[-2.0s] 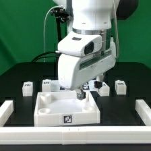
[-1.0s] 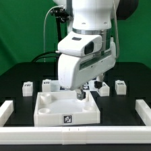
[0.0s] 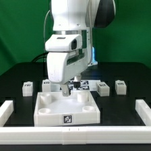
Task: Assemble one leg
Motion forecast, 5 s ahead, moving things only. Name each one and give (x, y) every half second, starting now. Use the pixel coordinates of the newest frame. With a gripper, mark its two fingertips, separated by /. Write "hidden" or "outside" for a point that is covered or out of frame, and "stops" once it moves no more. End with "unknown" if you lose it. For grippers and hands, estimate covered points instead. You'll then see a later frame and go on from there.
white square tabletop: (67, 108) (67, 108) (67, 108) (67, 108) (66, 109) (70, 110) (85, 111) (104, 113) (113, 114) stops
robot gripper: (67, 95)/(77, 88) (70, 97)/(73, 89) (66, 101)/(68, 93) (63, 103)/(64, 96) (63, 101)/(64, 98) (69, 101)/(69, 99) (83, 101)/(82, 99) (97, 104)/(97, 102) (104, 107)/(102, 102) (105, 109)/(101, 101) (105, 110)/(101, 100)

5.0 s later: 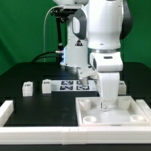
robot gripper: (105, 110)/(101, 100) (103, 102)/(107, 94) (100, 94)/(113, 88) (98, 85)/(118, 82) (103, 84)/(126, 81) (109, 82)/(134, 80) (107, 81)/(132, 79) (111, 85)/(132, 82) (114, 89)/(131, 87) (117, 91)/(130, 89) (118, 91)/(128, 90)

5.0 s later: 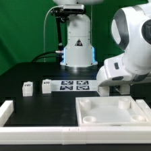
white table leg: (123, 87) (121, 73) (123, 77) (117, 74) (113, 72) (123, 77) (136, 83) (136, 86) (137, 93) (138, 99) (138, 103)
robot gripper: (118, 91)/(128, 90) (116, 75)/(127, 74) (118, 78)/(129, 77) (112, 74)/(124, 72) (107, 70)/(119, 68) (116, 75)/(130, 73) (129, 81)/(143, 79) (129, 83)/(143, 82) (129, 90)/(144, 89) (130, 97)/(144, 96) (129, 102)/(146, 100)

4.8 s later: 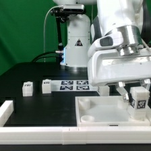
robot gripper: (130, 102)/(145, 100) (127, 103)/(147, 101) (124, 104)/(149, 101) (119, 103)/(150, 100) (122, 102)/(150, 97) (125, 101)/(149, 96) (127, 100)/(146, 98) (129, 98)/(145, 101) (126, 98)/(148, 102) (123, 98)/(150, 102) (125, 102)/(149, 100)

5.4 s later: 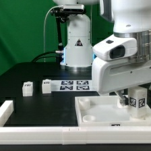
robot gripper: (127, 105)/(147, 99) (130, 104)/(144, 100) (128, 102)/(144, 104) (130, 100)/(145, 106) (126, 100)/(150, 106) (127, 103)/(149, 103) (129, 106)/(146, 101) (129, 105)/(144, 103) (128, 104)/(142, 106) (127, 102)/(141, 108) (124, 101)/(149, 109)

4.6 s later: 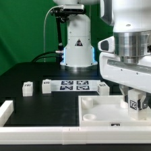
robot gripper: (127, 102)/(140, 109) (123, 101)/(150, 109) (122, 104)/(150, 105) (123, 106)/(150, 101) (128, 105)/(146, 101) (129, 103)/(145, 104) (130, 101)/(143, 107) (128, 100)/(147, 109) (124, 101)/(150, 106) (122, 105)/(150, 102) (128, 105)/(148, 102)

